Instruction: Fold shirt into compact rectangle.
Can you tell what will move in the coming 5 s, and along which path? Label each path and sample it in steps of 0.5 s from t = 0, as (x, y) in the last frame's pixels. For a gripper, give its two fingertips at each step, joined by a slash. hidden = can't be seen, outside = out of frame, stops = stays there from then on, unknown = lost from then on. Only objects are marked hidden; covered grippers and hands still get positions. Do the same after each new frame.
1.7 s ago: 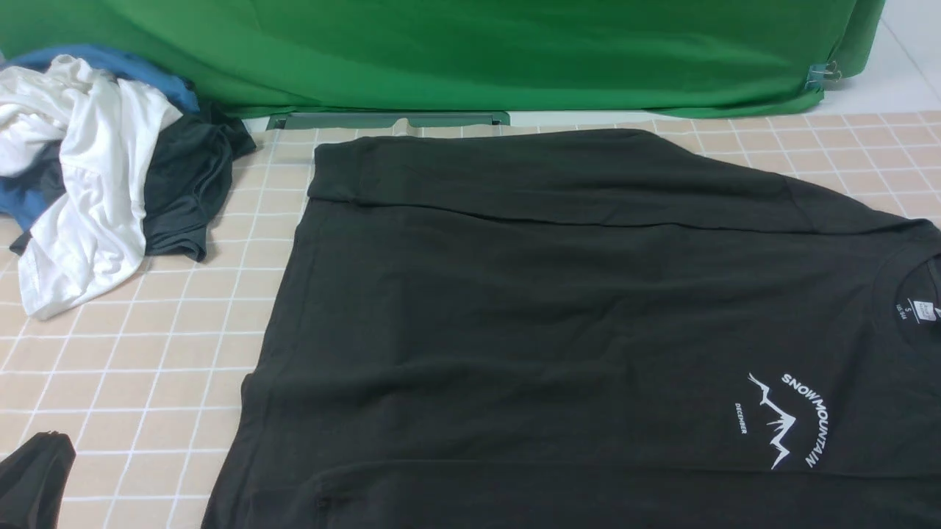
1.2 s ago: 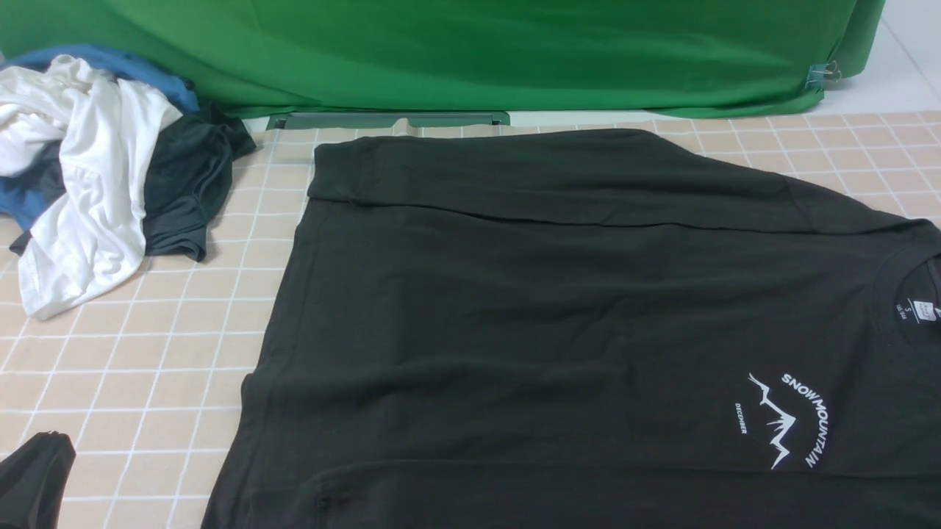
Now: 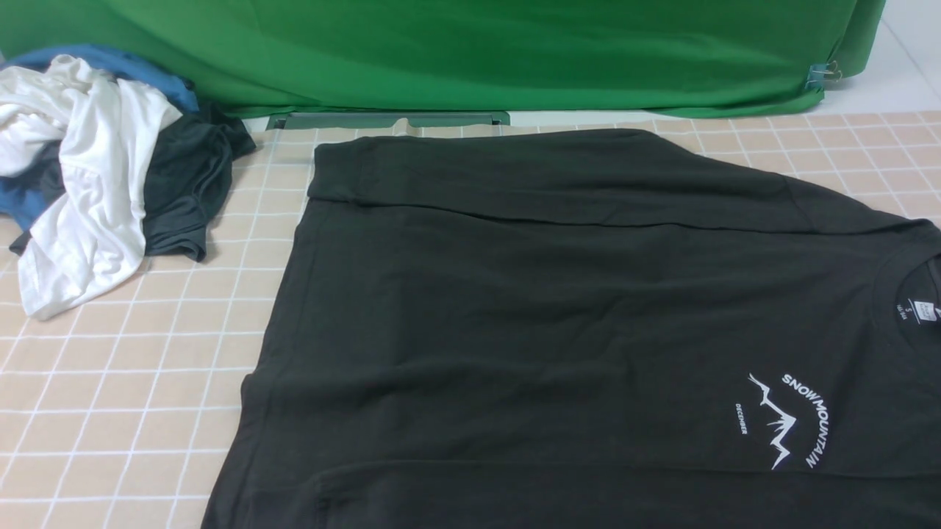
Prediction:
robot's left gripper: outside (153, 373)/(156, 373) (257, 492)/(260, 493) (248, 478)/(300, 496) (281, 509)/(286, 511) (277, 424)/(281, 426) (285, 237)/(288, 239) (307, 232)/(310, 233) (266, 202)/(298, 216) (410, 333)/(412, 334) (423, 441)/(425, 441)
robot's right gripper: outside outside outside outside outside outside outside outside (915, 393)/(931, 392) (863, 479)/(893, 474) outside

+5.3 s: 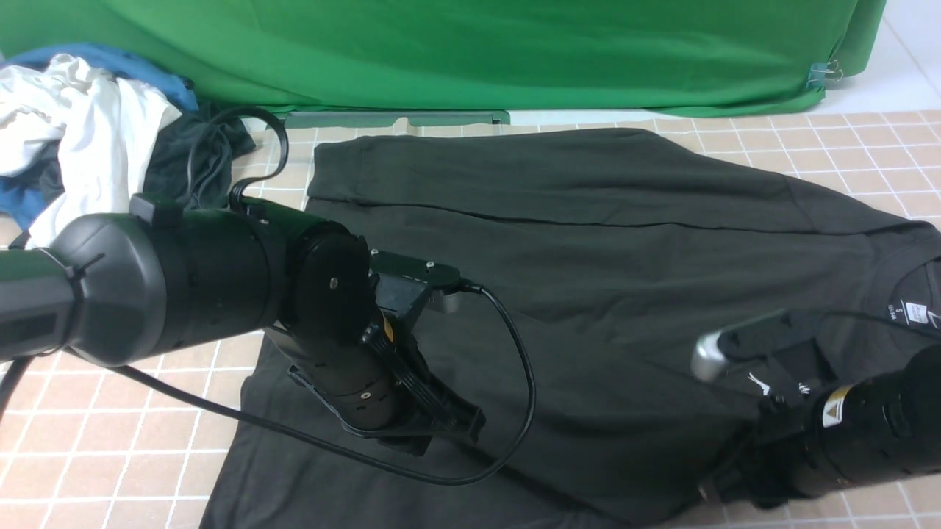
black long-sleeve shirt: (582, 344) (576, 335) (576, 335) (575, 339) (585, 367) (585, 370) stops
robot's left gripper: (422, 442)/(424, 443) (421, 444)/(423, 445) (422, 444)/(424, 444) (423, 441)/(425, 441) (417, 449)/(420, 450) (332, 309)/(334, 309) (319, 166)/(334, 168) (316, 208)/(366, 214) (331, 187)/(335, 188) (298, 138)/(304, 138) (268, 280)/(274, 280)
robot's right gripper: (714, 480)/(735, 471) (696, 425)/(726, 416) (683, 455)/(729, 443) (700, 464)/(705, 462) outside outside (838, 493)/(842, 490) (836, 487)/(840, 485) (834, 484)/(839, 482) (831, 478)/(836, 475) (834, 463)/(839, 460)

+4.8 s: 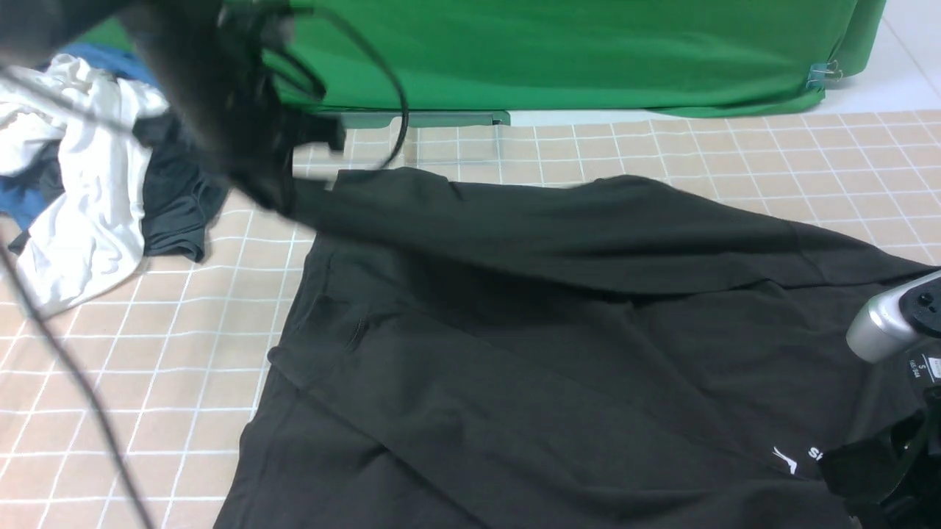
black long-sleeve shirt: (582, 375) (582, 377) (582, 379) (582, 379) (582, 379) (582, 379) (582, 379) (582, 379) (582, 379) (570, 372) (529, 353)
robot's left gripper: (277, 201)/(283, 201) (284, 362)/(291, 362) (262, 384)/(301, 388) (289, 132)/(349, 127) (321, 158)/(371, 158) (352, 179)/(368, 179) (245, 131)/(247, 131) (307, 166)/(323, 166) (329, 196)/(362, 196) (313, 168)/(316, 168) (211, 146)/(215, 145)
robot's right gripper: (834, 474)/(839, 471) (832, 456)/(838, 453) (878, 429)/(887, 426) (868, 376)/(878, 373) (858, 381)/(868, 378) (857, 379)/(867, 377) (885, 371)/(896, 370) (902, 322)/(913, 322) (898, 324)/(909, 323) (892, 311)/(903, 310) (867, 298)/(879, 297)

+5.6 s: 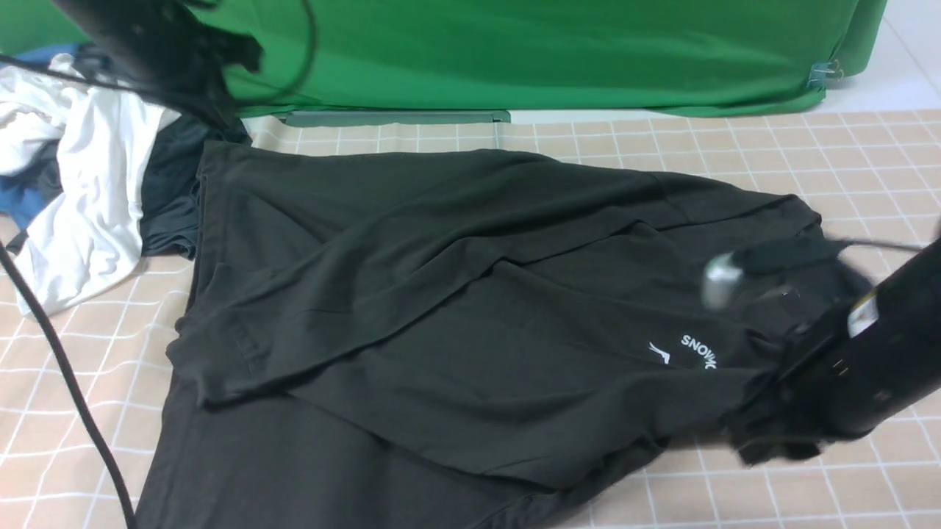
robot's left gripper: (229, 122)/(232, 122) (348, 411)/(349, 411) (332, 505)/(334, 506) (333, 502)/(335, 503) (334, 449)/(336, 450) (304, 405)/(307, 405) (301, 413)/(304, 414) (300, 413)/(303, 413) (298, 412)/(300, 413) stops
robot's right gripper: (742, 447)/(767, 437) (657, 427)/(692, 411) (627, 370)/(661, 355) (641, 380)/(677, 362) (589, 468)/(619, 447) (563, 435)/(598, 412) (599, 445)/(603, 442) (547, 451)/(589, 430) (563, 443)/(568, 440) (611, 513)/(616, 510) outside

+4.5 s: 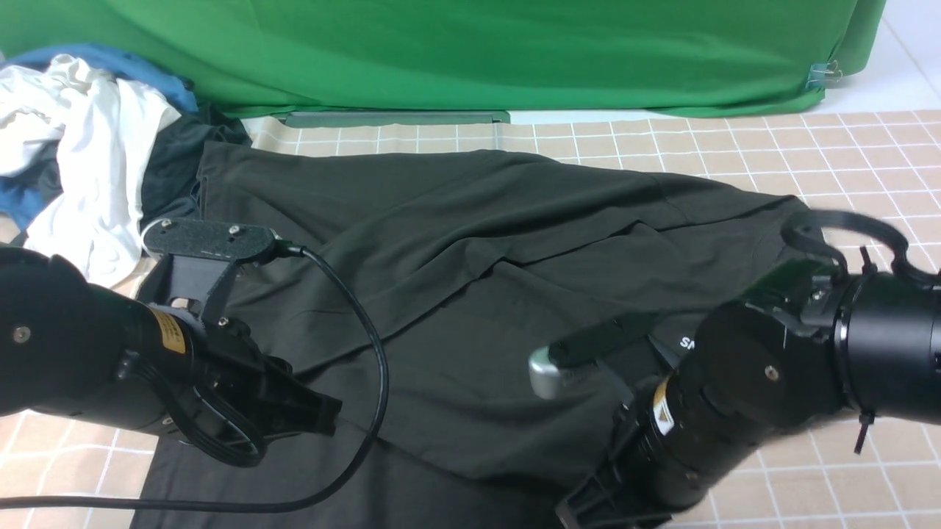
robot's left gripper: (296, 416)/(298, 416) (295, 418)/(297, 418) (165, 475)/(168, 476) (218, 485)/(221, 486) (216, 489)/(219, 490) outside outside outside outside (124, 509)/(127, 509) (88, 491)/(92, 491)
robot's right gripper: (611, 513)/(616, 510) outside (746, 463)/(750, 460) (736, 389)/(740, 388) (739, 455)/(743, 454) (807, 436)/(812, 434) (831, 408)/(837, 406) (822, 408)/(828, 406) (815, 394)/(821, 392) (817, 396)/(825, 393) (750, 481)/(783, 449)

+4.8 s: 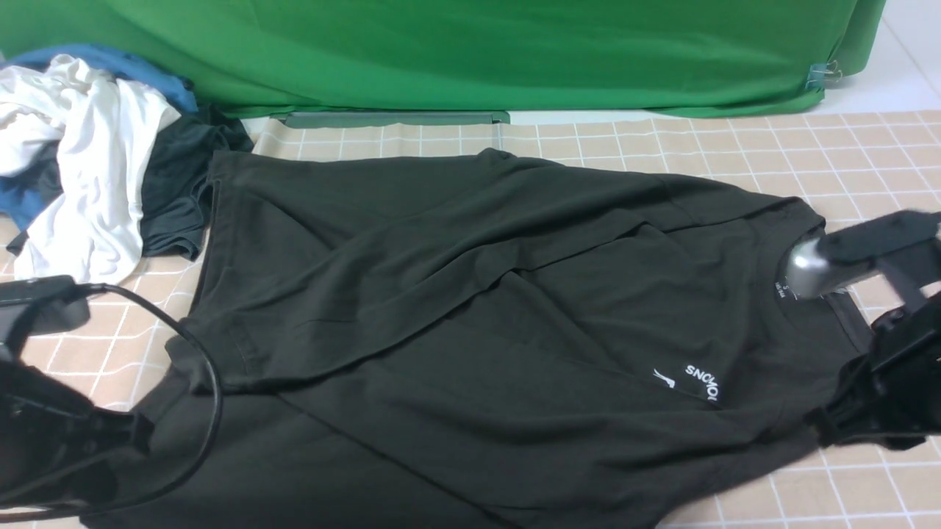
black long-sleeve shirt: (485, 341) (485, 339) (486, 332) (491, 298) (490, 247) (495, 229) stops
robot's left gripper: (96, 495)/(99, 495) (90, 487)/(93, 486) (102, 460)/(105, 460) (86, 295)/(89, 294) (148, 126)/(150, 125) (189, 130)/(191, 130) (150, 108)/(176, 106) (375, 163)/(376, 163) (485, 210)/(486, 210) (473, 147)/(475, 147) (403, 128)/(405, 128)
robot's right gripper: (832, 427)/(843, 422) (702, 520)/(736, 468) (686, 468)/(691, 460) (695, 361)/(699, 357) (698, 173)/(703, 170) (630, 133)/(634, 131) (615, 105)/(636, 97) (546, 205)/(548, 204) (636, 131)/(639, 130) (689, 73)/(693, 71) (707, 97)/(710, 95)

